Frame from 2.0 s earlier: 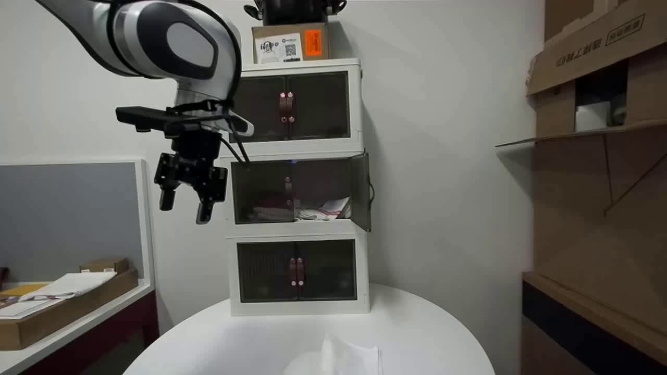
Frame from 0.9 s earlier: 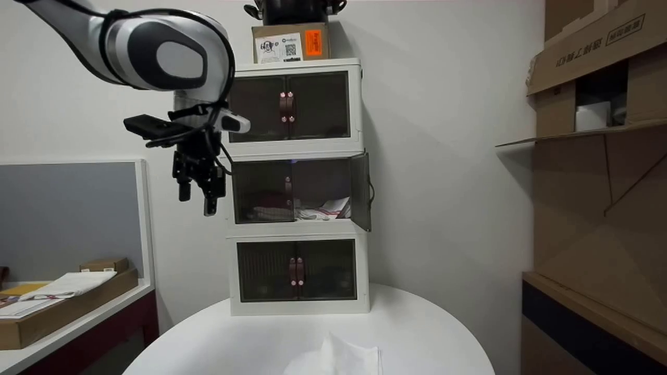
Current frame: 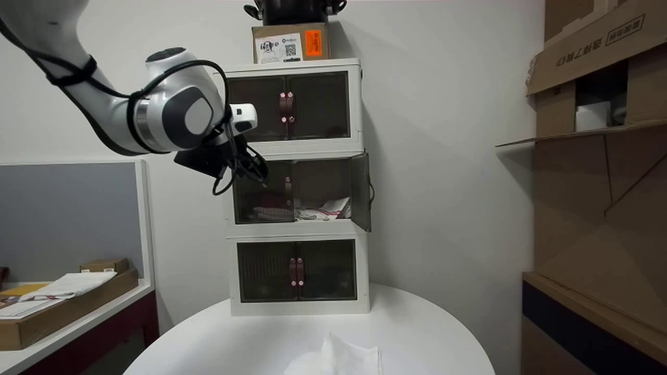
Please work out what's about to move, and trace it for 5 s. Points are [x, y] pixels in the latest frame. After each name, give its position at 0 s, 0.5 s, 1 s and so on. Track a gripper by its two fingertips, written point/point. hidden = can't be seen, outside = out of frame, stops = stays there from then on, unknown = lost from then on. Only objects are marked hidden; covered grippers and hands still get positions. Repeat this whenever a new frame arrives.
gripper: [266, 184]/[243, 176] [296, 184]/[272, 177] [307, 174]/[281, 172] [304, 164]/[279, 162] [283, 182]/[262, 180] [261, 207]/[243, 201] [277, 199]/[260, 194] [288, 198]/[271, 195] [289, 196]/[273, 193] [299, 192]/[283, 189] [300, 191]/[289, 189]

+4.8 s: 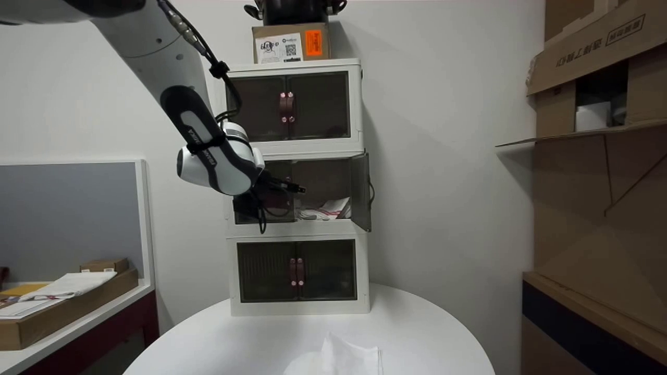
gripper: [304, 190]/[289, 188] [297, 193]/[292, 192] [292, 193]/[291, 193] [285, 195]/[284, 194] [275, 199]/[269, 196] [256, 211]/[241, 200] [250, 216]/[229, 199] [253, 210]/[226, 195] [278, 165]/[248, 156] [290, 133]/[260, 129] [276, 134]/[243, 132]

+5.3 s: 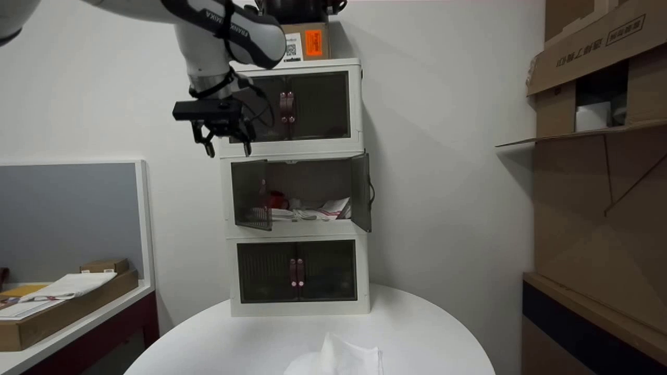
gripper: [249, 156]/[216, 156] [239, 159]/[206, 162] [262, 108]/[233, 116] [289, 114]/[262, 125] [289, 149]/[261, 158] [290, 157]/[262, 167] [286, 186]/[256, 199] [285, 177]/[257, 193] [285, 165]/[258, 183] [281, 166]/[255, 184] [278, 160]/[253, 179]

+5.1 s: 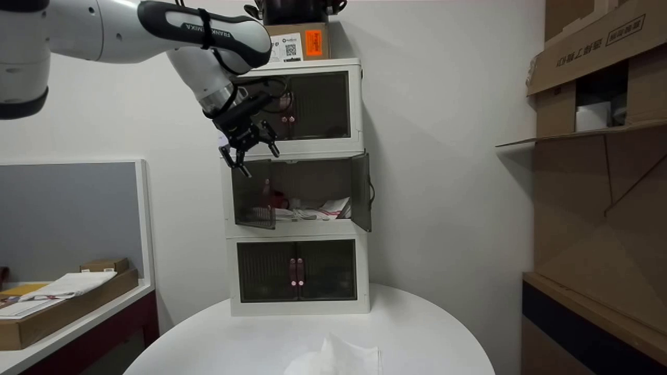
tinted cabinet door with brown handle: [253, 194] [253, 194] [253, 194] [253, 194] [253, 194] [252, 194] [249, 194] [239, 195] [223, 197] [212, 198] [212, 198]
gripper: [277, 159]/[252, 177] [272, 156]/[247, 175] [266, 158]/[242, 176] [264, 159]/[241, 178] [270, 159]/[247, 177] [276, 170]/[253, 189] [271, 173]/[247, 191] [255, 179]/[228, 196] [233, 184]/[200, 197] [210, 189]/[174, 198] [207, 188]/[171, 196]

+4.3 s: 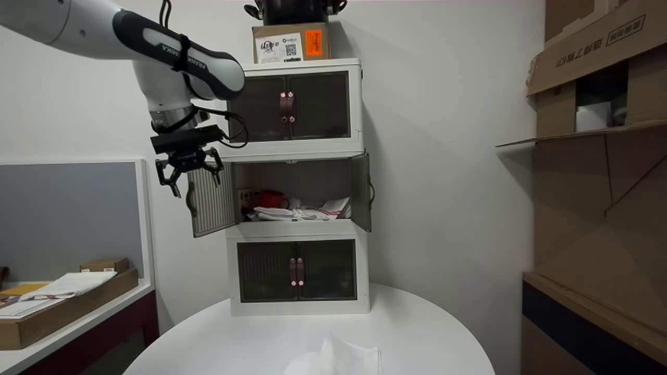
gripper: [216, 188]/[181, 198] [205, 188]/[169, 196] [218, 188]/[181, 197] [233, 172]/[197, 183] [263, 138]/[229, 155] [262, 139]/[229, 156] [270, 124]/[239, 143] [306, 102]/[275, 125] [337, 131]/[305, 150] [347, 144]/[316, 162] [359, 141]/[328, 158]

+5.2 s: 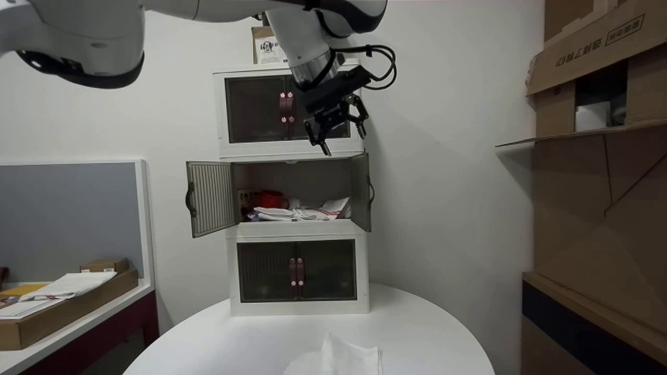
tinted cabinet door with brown handle: [361, 192] [361, 192] [361, 192] [361, 192] [359, 192] [346, 192] [334, 192] stops
gripper: [362, 141]/[331, 157] [368, 147]/[337, 163] [373, 151]/[343, 167] [379, 155]/[349, 171] [375, 168]/[345, 182] [349, 169]/[321, 182] [317, 157]/[291, 170] [286, 165]/[261, 177] [296, 173]/[268, 186] [327, 154]/[297, 171] [348, 145]/[318, 163]

